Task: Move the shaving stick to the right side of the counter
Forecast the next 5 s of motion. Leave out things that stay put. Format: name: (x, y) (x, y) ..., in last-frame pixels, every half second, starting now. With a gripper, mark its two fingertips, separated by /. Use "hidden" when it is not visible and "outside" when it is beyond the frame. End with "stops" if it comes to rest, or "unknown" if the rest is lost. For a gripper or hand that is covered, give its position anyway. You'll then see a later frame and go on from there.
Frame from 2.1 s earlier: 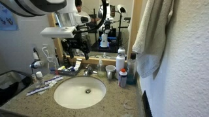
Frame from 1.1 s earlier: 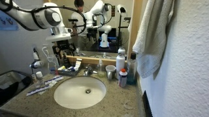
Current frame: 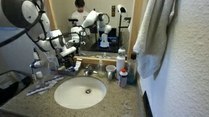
gripper: (73, 61)/(66, 65) (71, 62)/(63, 66) (70, 64)/(62, 68) (71, 67)/(62, 70) (71, 68)/(62, 71) (71, 68)/(62, 70) (70, 68)/(62, 69) (70, 69)/(64, 70) (68, 69)/(67, 70) (68, 69)/(67, 69) (67, 64)/(66, 65)

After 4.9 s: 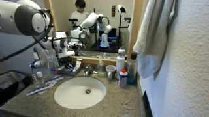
black and silver razor: (69, 67) (69, 63) (76, 61) (85, 63) (97, 70) (107, 78) (110, 89) (111, 100) (107, 109) (108, 113) (111, 114)
gripper: (67, 66)/(66, 66) (67, 61)/(65, 61) (75, 58)/(73, 59) (86, 58)/(84, 59) (100, 64)/(99, 65) (109, 73)/(107, 74) (113, 82)/(112, 83) (114, 93)/(112, 93) (111, 101)/(110, 100) (111, 106)/(110, 106) (114, 109)/(113, 108)

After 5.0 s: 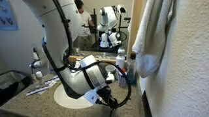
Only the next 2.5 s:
black and silver razor: (111, 114) (117, 111) stops
gripper: (114, 109)/(113, 108) (119, 108)/(115, 106) (119, 107)/(110, 102) (111, 94)/(103, 92) (100, 69)/(92, 70) (90, 53)/(81, 55)

